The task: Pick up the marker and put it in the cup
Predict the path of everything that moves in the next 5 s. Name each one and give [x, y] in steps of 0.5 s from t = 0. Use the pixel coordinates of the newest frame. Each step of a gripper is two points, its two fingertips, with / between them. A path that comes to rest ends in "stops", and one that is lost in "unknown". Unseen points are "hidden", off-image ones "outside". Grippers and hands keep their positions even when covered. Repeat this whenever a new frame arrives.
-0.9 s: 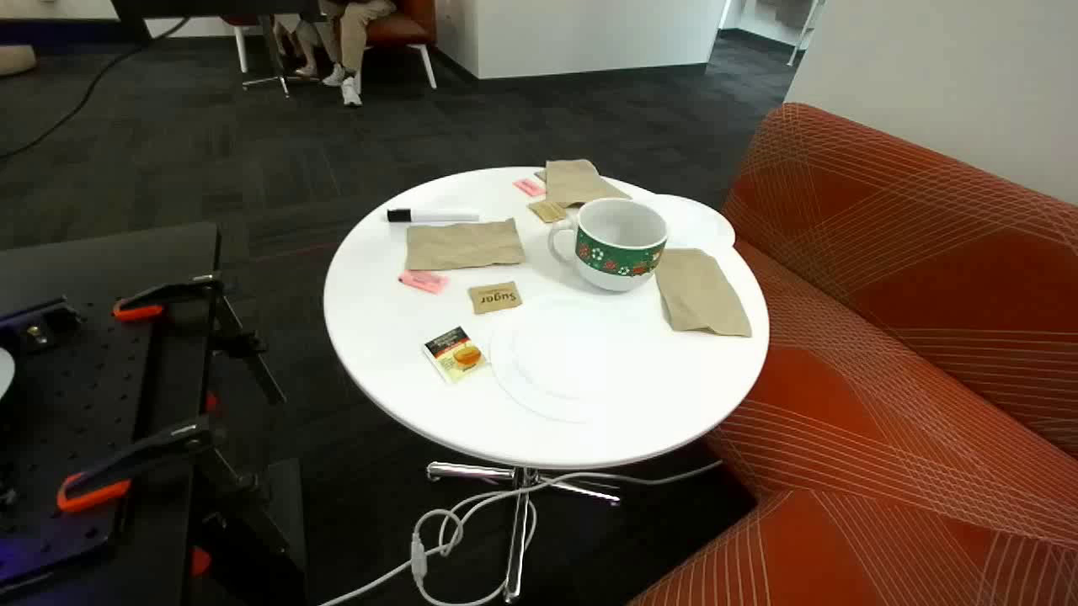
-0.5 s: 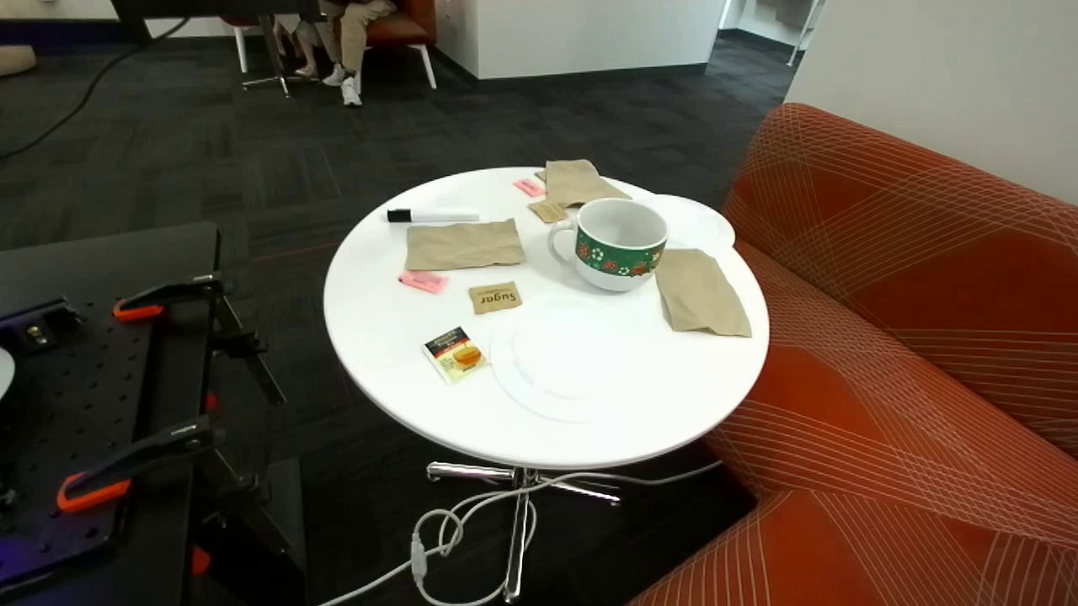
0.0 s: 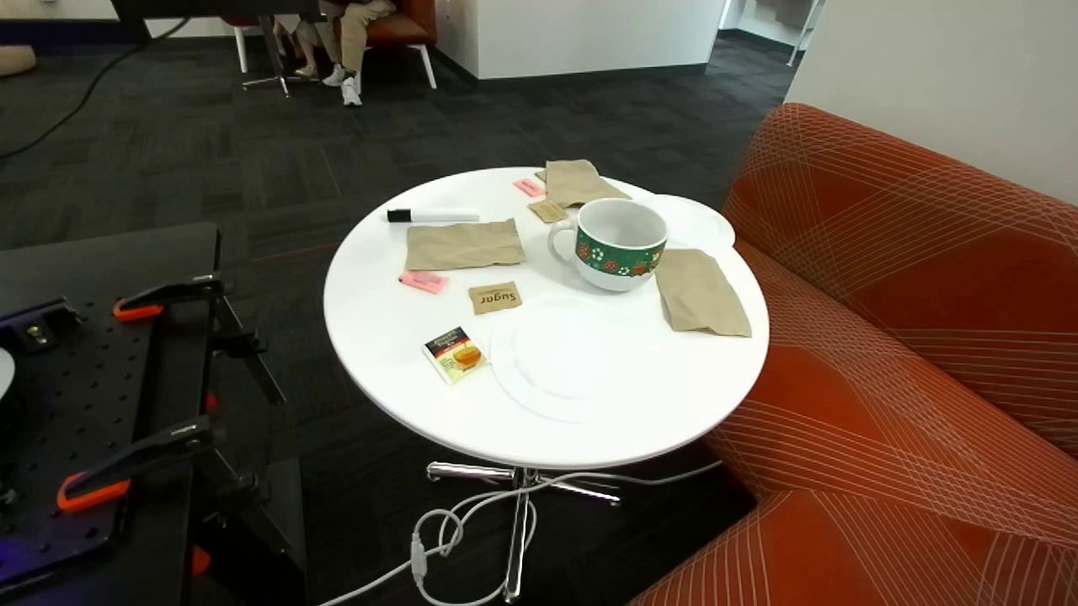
white marker with black cap: [433, 215] [433, 215] [433, 215] [433, 215] [433, 215] [433, 215] [433, 215] [433, 215] [434, 212] [446, 198] [487, 150]
gripper: outside [388, 25]/outside [379, 113]/[376, 80] [391, 175]/[394, 144] [415, 199]/[419, 171] [419, 197]/[421, 172] [421, 206]/[423, 181] [423, 212]/[425, 187] [427, 215]/[428, 201] [431, 212]/[432, 207] [477, 159]/[478, 153]

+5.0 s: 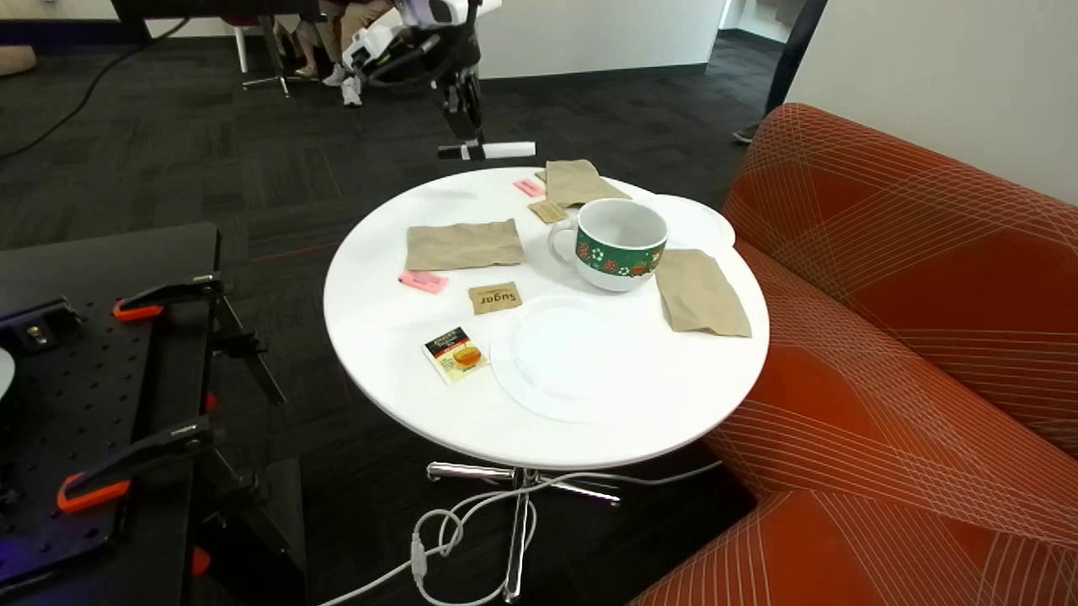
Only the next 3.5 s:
white marker with black cap: [487, 150] [570, 96] [638, 103] [647, 145] [653, 188] [634, 232] [630, 241] [630, 241]
gripper: [477, 159]/[478, 153] [561, 104]/[564, 96] [623, 115]/[627, 107] [631, 166]/[635, 159] [639, 197]/[644, 190] [624, 210]/[641, 190] [615, 208]/[641, 180] [623, 169]/[648, 138]

